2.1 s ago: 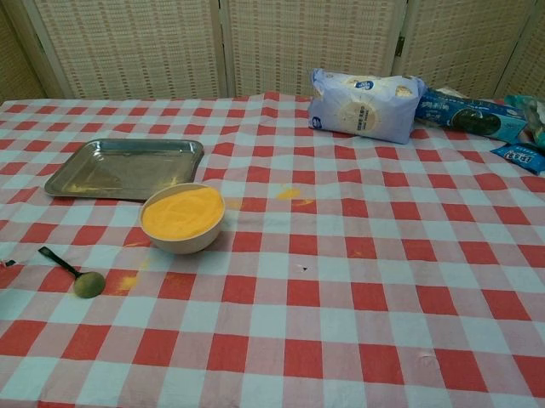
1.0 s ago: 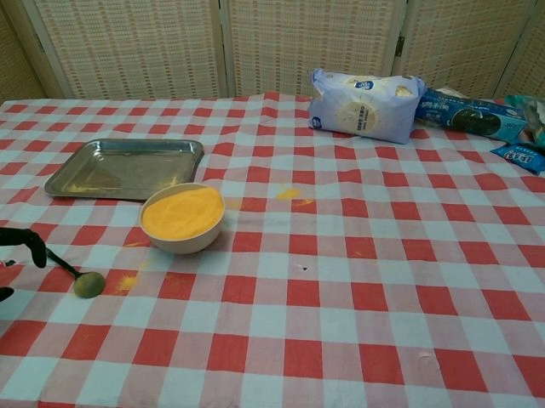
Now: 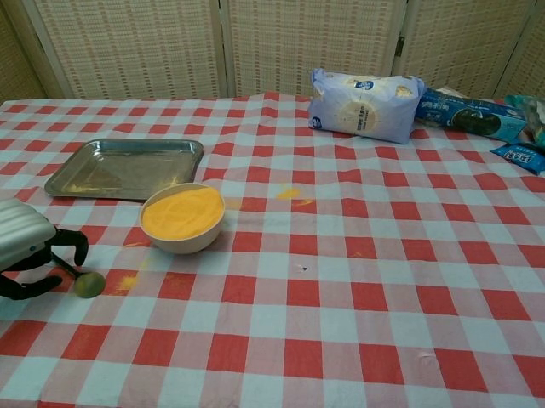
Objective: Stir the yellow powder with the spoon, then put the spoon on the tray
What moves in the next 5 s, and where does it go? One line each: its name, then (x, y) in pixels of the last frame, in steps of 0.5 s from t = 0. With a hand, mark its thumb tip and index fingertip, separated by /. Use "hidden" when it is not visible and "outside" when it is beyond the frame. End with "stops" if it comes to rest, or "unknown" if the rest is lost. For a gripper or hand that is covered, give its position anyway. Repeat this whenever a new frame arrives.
black plastic spoon: (75, 274) (74, 275) (66, 276) (58, 280) (54, 272) (80, 221) (132, 189) (168, 198) (166, 204) stops
left robot hand: (60, 280)/(78, 263) (65, 282)/(76, 272) (60, 278)/(64, 271) (53, 281)/(55, 275) (49, 274)/(51, 267) (76, 225)/(77, 218) (129, 194)/(130, 186) (168, 201)/(179, 187) (149, 200)/(170, 178) (100, 186)/(117, 167) (92, 200)/(102, 184)

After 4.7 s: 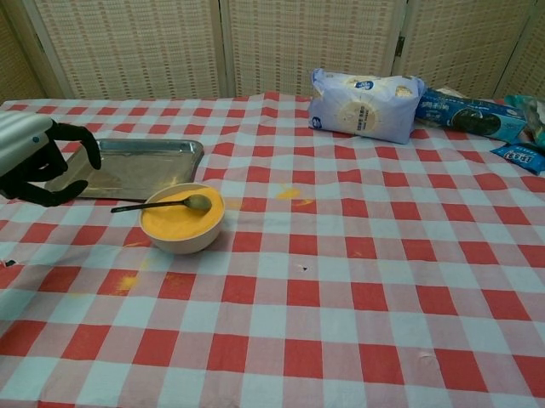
black plastic spoon: (166, 204) (166, 204) (166, 204) (164, 203) (163, 202) (163, 202) (163, 202) (163, 206) (161, 216) (159, 214) (156, 198)
left robot hand: (86, 183)/(97, 167) (95, 212)/(105, 196) (110, 215)/(118, 200) (115, 214)/(120, 203) (113, 212)/(117, 204) (112, 212)/(116, 204) (113, 211)/(115, 204) (113, 210)/(114, 205) (114, 208)/(115, 202) (111, 201)/(112, 196) (104, 184)/(105, 178)

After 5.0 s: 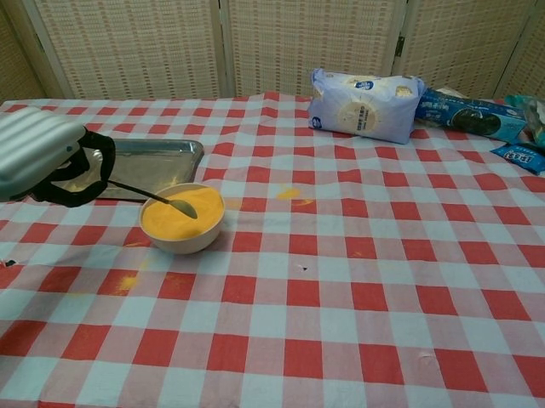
black plastic spoon: (156, 198) (160, 192) (154, 178) (151, 185) (137, 193) (136, 193) (153, 185) (160, 186) (150, 196) (139, 199) (132, 203)
left robot hand: (104, 184)/(105, 178) (109, 182)/(111, 177) (105, 157)/(108, 151) (102, 161)/(106, 155) (84, 174)/(88, 168) (82, 170)/(86, 164) (101, 161)/(104, 155) (111, 163)/(114, 157) (99, 174)/(103, 168) (86, 176)/(90, 170) (79, 177)/(83, 171)

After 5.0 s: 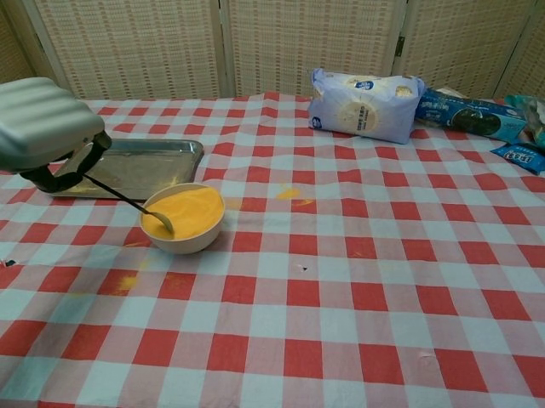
black plastic spoon: (132, 203) (144, 207) (166, 183) (140, 191) (136, 200) (151, 193) (164, 184) (171, 183) (151, 188) (138, 187) (154, 170)
left robot hand: (79, 177)/(83, 171) (98, 178)/(101, 173) (118, 161)/(121, 155) (90, 167)/(94, 161) (88, 174)/(91, 168) (104, 168)/(108, 162) (116, 160)/(119, 154) (124, 159)/(126, 153) (103, 165)/(106, 159) (87, 162)/(90, 157) (100, 148)/(103, 142)

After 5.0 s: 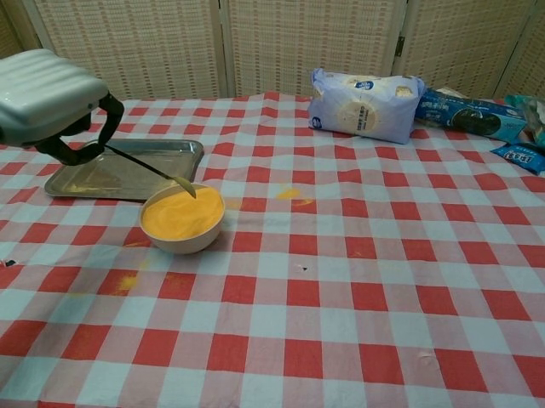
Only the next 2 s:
black plastic spoon: (154, 170) (153, 155) (150, 150) (146, 165) (146, 178)
left robot hand: (100, 148)/(103, 142) (103, 144)/(105, 138) (104, 147)/(106, 141) (110, 153)/(119, 131) (119, 150)/(138, 105)

